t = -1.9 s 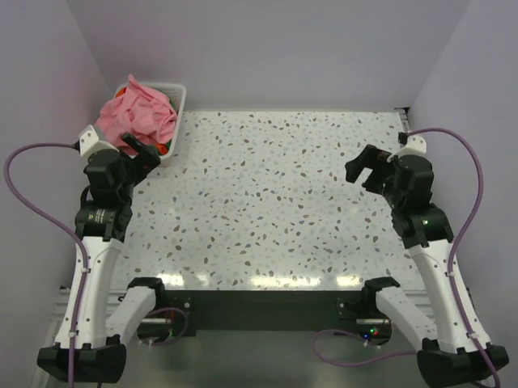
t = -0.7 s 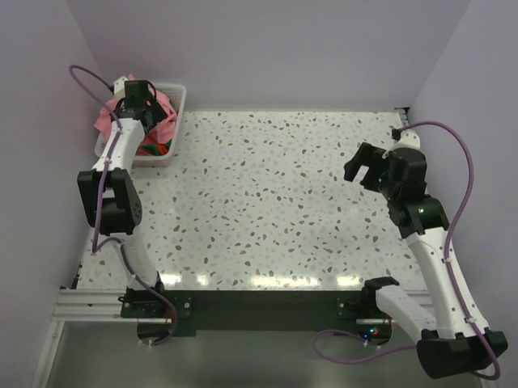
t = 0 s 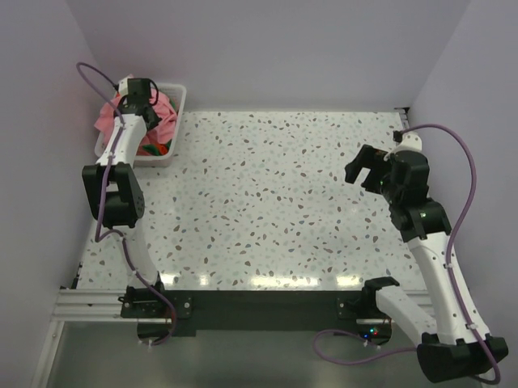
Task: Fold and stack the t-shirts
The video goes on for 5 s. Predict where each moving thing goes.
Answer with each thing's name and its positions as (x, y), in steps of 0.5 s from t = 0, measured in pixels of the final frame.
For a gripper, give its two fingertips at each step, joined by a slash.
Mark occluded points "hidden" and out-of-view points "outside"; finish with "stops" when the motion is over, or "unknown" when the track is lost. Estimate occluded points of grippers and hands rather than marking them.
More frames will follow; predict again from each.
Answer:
pink t-shirt: (138, 117) (140, 114) (154, 111) (219, 133) (244, 189) (245, 191) (245, 191) (245, 191) (245, 191) (246, 192) (256, 187)
robot's left gripper: (149, 126)/(149, 126) (135, 97)/(136, 97) (134, 65)/(134, 65) (214, 55)/(214, 55) (232, 152)/(255, 148) (202, 195)/(227, 187) (194, 217)/(219, 207) (195, 218)/(220, 209) (199, 219)/(224, 210) (213, 221)/(227, 217) (216, 201)/(216, 201)
robot's right gripper: (347, 166)/(376, 174) (345, 168)/(373, 175) (339, 172)/(367, 176) (337, 172)/(364, 175) (334, 176)/(361, 179) (278, 206)/(302, 199) (242, 215)/(263, 208) (248, 207)/(250, 206) (258, 205)/(258, 205) (301, 184)/(301, 184) (327, 178)/(327, 178)

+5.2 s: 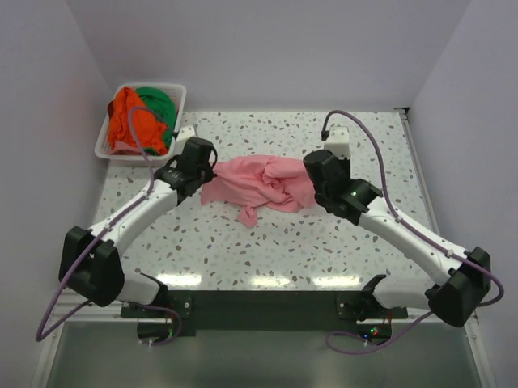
pink t-shirt: (261, 184) (261, 170) (254, 159) (255, 123) (258, 116) (261, 186) (263, 198) stops
robot's left gripper: (206, 171)/(206, 171) (165, 119)/(166, 119) (119, 88)/(119, 88) (159, 48)/(159, 48) (146, 83)/(146, 83) (162, 191)/(185, 181) (181, 189)/(207, 179) (177, 221)/(203, 210) (169, 237)/(188, 225) (178, 223)/(179, 223) (178, 219)/(178, 219)
robot's right gripper: (340, 165)/(340, 165) (374, 130)/(374, 130) (400, 100)/(400, 100) (356, 62)/(356, 62) (374, 100)/(374, 100) (339, 185)/(356, 184) (307, 184)/(334, 182) (261, 219)/(284, 206) (223, 274)/(236, 253) (230, 260)/(236, 251) (234, 254)/(234, 254)

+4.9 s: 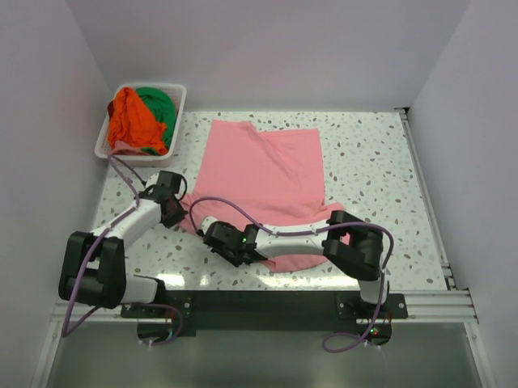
pink t-shirt: (263, 198) (266, 197) (274, 194) (277, 192) (277, 192) (277, 192) (277, 192) (277, 192) (275, 193) (265, 200) (260, 205)
robot's left gripper: (178, 220)/(178, 220) (182, 202)/(182, 201) (225, 161)/(226, 161) (248, 156)/(249, 156) (242, 157)/(242, 157) (237, 162)/(237, 161) (235, 160)/(235, 160) (232, 162)/(232, 162) (220, 164)/(220, 164) (189, 201)/(190, 201) (157, 229)/(178, 214)
robot's right gripper: (235, 254)/(235, 254) (235, 239)/(235, 239) (257, 241)/(257, 241) (256, 234)/(270, 223) (240, 220)/(253, 211) (247, 211)/(256, 207) (246, 204)/(250, 203) (245, 204)/(245, 204) (234, 217)/(234, 217) (214, 253)/(214, 253) (196, 272)/(211, 261)

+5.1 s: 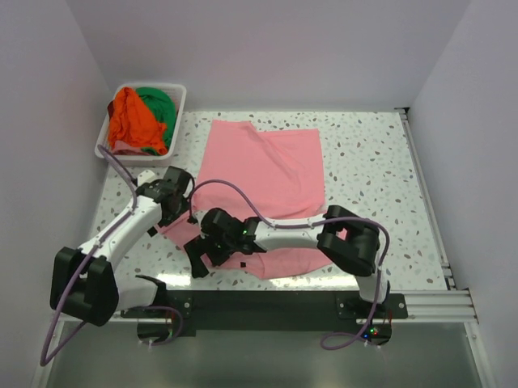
pink t-shirt: (258, 206) (258, 206) (258, 206) (256, 206) (255, 206) (255, 206) (256, 206) (270, 203) (277, 205) stops
robot's left gripper: (154, 229)/(177, 212) (194, 212)/(220, 201) (199, 208)/(224, 199) (156, 207)/(179, 192) (152, 197)/(174, 179) (178, 223)/(202, 210) (177, 221)/(201, 209) (195, 177)/(219, 168) (243, 141)/(266, 139) (253, 143)/(276, 143) (234, 164)/(259, 164)
robot's right gripper: (193, 275)/(212, 260) (240, 232)/(264, 223) (267, 247)/(292, 242) (269, 245)/(294, 242) (267, 242)/(291, 237) (262, 164)/(287, 164) (279, 161)/(302, 160) (305, 186)/(329, 191) (282, 231)/(307, 235) (289, 211)/(317, 215) (310, 197)/(337, 203)

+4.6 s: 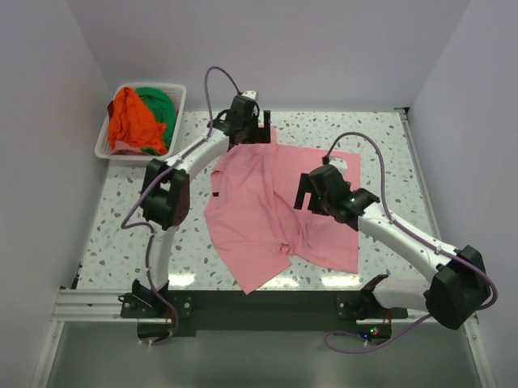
pink t-shirt: (278, 206) (278, 206) (278, 205) (272, 195) (269, 193) (267, 191) (265, 195) (262, 202) stops
robot's left gripper: (245, 138)/(269, 138) (229, 181)/(254, 181) (220, 184)/(245, 185) (198, 176)/(223, 174) (198, 176)/(223, 176) (219, 208)/(245, 207) (210, 235)/(236, 231) (188, 255)/(216, 250) (199, 203)/(228, 198) (215, 136)/(240, 133) (212, 137)/(235, 137)
robot's right gripper: (298, 202)/(325, 207) (313, 199)/(340, 205) (322, 200)/(348, 206) (322, 188)/(347, 194) (323, 186)/(348, 192) (325, 196)/(350, 204) (317, 227)/(342, 235) (326, 242)/(351, 253) (327, 202)/(354, 213) (322, 156)/(346, 164) (322, 149)/(344, 156)

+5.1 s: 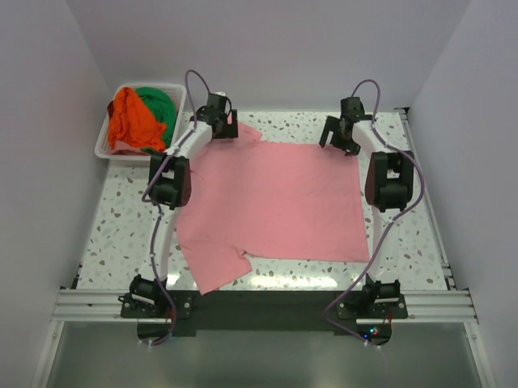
robot's left gripper: (210, 136)/(233, 135) (209, 129)/(231, 126) (204, 120)/(227, 115) (211, 167)/(238, 161) (189, 263)/(216, 253) (196, 277)/(214, 272) (203, 279)/(204, 279) (208, 273)/(209, 273) (210, 269)/(210, 269) (210, 269)/(210, 269) (213, 264)/(213, 264)
robot's right gripper: (324, 147)/(346, 154) (325, 143)/(347, 150) (328, 140)/(352, 145) (335, 170)/(361, 177) (336, 181)/(362, 189) (335, 184)/(361, 192) (336, 189)/(362, 198) (347, 217)/(370, 235) (348, 235)/(365, 255) (351, 240)/(357, 249) (354, 245)/(354, 245)

